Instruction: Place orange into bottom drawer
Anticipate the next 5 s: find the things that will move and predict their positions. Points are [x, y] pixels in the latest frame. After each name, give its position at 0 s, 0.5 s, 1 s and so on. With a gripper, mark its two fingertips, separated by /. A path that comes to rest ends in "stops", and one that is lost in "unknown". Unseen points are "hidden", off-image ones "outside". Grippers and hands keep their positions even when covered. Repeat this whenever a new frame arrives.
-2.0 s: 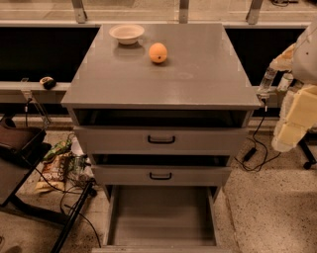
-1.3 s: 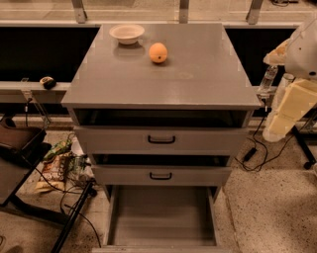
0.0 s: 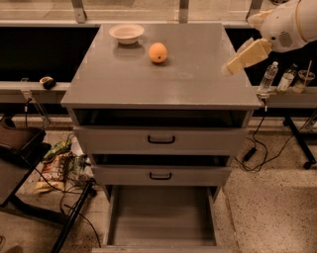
orange: [158, 53] [158, 53] [158, 53] [158, 53] [158, 53] [158, 53] [158, 52] [156, 53] [155, 53] [156, 50] [164, 41]
robot gripper: [225, 72]/[249, 20] [221, 72]/[246, 21] [201, 70]/[223, 23] [181, 67]/[201, 27] [166, 67]/[187, 33] [157, 68]/[177, 36] [149, 68]/[168, 37] [148, 66]/[163, 41] [147, 63]/[158, 46] [149, 60]/[157, 45] [157, 53]/[166, 36]

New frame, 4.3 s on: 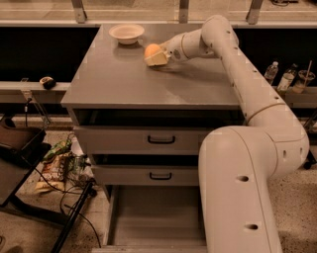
orange: [154, 53] [161, 44] [169, 35] [183, 27] [186, 16] [174, 47] [188, 99] [207, 151] [209, 162] [199, 170] [191, 187]
robot gripper: [147, 62]/[155, 48] [154, 55]/[163, 39] [162, 48]/[171, 29] [175, 43]/[185, 21] [172, 36]/[188, 11] [156, 67]/[177, 38] [170, 113]/[189, 91] [191, 159]/[207, 146] [193, 168]/[209, 158] [185, 177]/[199, 166] [178, 193]/[190, 184]

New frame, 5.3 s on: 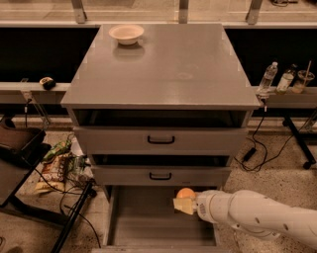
orange: [186, 197] [182, 204] [180, 208] [179, 211] [179, 217] [175, 214] [171, 213] [168, 215] [168, 218] [168, 218] [158, 210]
robot gripper: [174, 203]/[185, 195] [171, 209]/[180, 202] [170, 212]/[179, 206] [170, 213]/[178, 209] [170, 217]/[178, 216] [167, 213]/[174, 214] [163, 212]/[170, 213] [160, 214]/[167, 216] [160, 217]/[167, 219] [160, 217]/[167, 219] [157, 216]/[167, 219]

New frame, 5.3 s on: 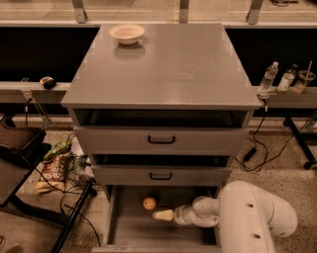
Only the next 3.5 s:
orange: [150, 203] [144, 200] stops
robot gripper: [154, 215]/[168, 220] [154, 215]/[168, 220] [158, 216]/[169, 219] [163, 216]/[170, 219] [169, 217]/[171, 219] [195, 217]/[197, 219] [213, 221]/[215, 223] [229, 217]/[231, 220]

